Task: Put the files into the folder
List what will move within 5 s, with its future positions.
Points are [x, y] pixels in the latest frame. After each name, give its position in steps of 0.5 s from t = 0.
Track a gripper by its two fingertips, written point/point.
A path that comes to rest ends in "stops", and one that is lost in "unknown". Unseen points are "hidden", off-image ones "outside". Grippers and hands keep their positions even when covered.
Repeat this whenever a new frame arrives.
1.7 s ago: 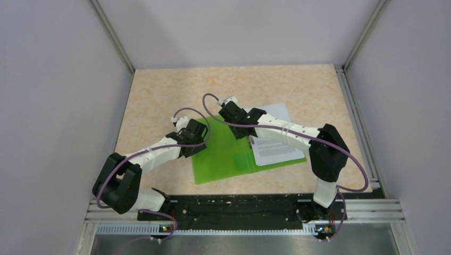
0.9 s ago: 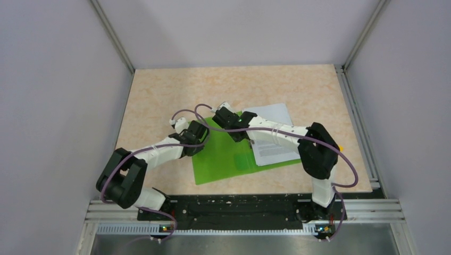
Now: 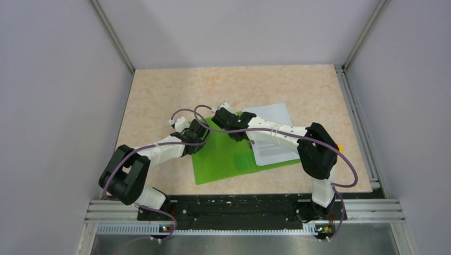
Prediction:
robot's right gripper: [243, 133]/[244, 132] [243, 134]/[244, 134] [245, 136]/[245, 136] [249, 138]/[249, 138] [251, 141]/[251, 141] [251, 144]/[251, 144] [251, 144]/[251, 144] [251, 143]/[252, 143] stops

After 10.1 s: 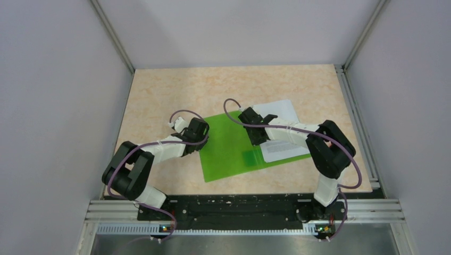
green folder: [252, 140] [252, 140] [252, 140] [252, 140] [252, 140] [252, 140] [251, 138] [249, 135] [240, 137] [244, 140] [251, 142]
white printed paper sheets: [280, 131] [280, 131] [280, 131] [280, 131] [280, 131] [280, 131] [278, 129] [275, 129] [259, 140] [255, 143] [256, 142]
robot's left gripper: [204, 142]/[204, 142] [204, 142]/[204, 142] [201, 143]/[201, 143] [193, 145]/[203, 139] [188, 147]/[201, 139] [196, 153]/[208, 145] [198, 151]/[210, 143] [202, 135]/[213, 127] [204, 118]/[215, 111] [215, 118]/[227, 114] [235, 125]/[248, 123]
robot's right gripper: [258, 142]/[258, 142] [258, 142]/[258, 142] [259, 144]/[260, 143] [253, 142]/[263, 138] [248, 137]/[259, 133] [252, 136]/[261, 133] [254, 134]/[257, 133] [251, 133]/[255, 132] [229, 139]/[237, 139] [231, 133]/[243, 133] [265, 106]/[281, 107]

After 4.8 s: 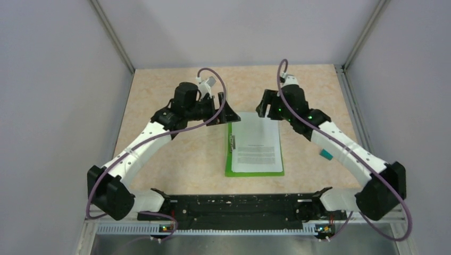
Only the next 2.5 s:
robot's left gripper: [228, 121]/[240, 119] [250, 132]/[263, 129] [254, 139]/[267, 135] [252, 146]/[265, 141] [229, 130]/[247, 127] [198, 118]/[219, 114]
robot's right gripper: [257, 109]/[272, 110] [272, 108]/[288, 109] [275, 108]/[293, 109] [271, 118]/[288, 118] [263, 115]/[282, 116] [261, 114]/[279, 115]

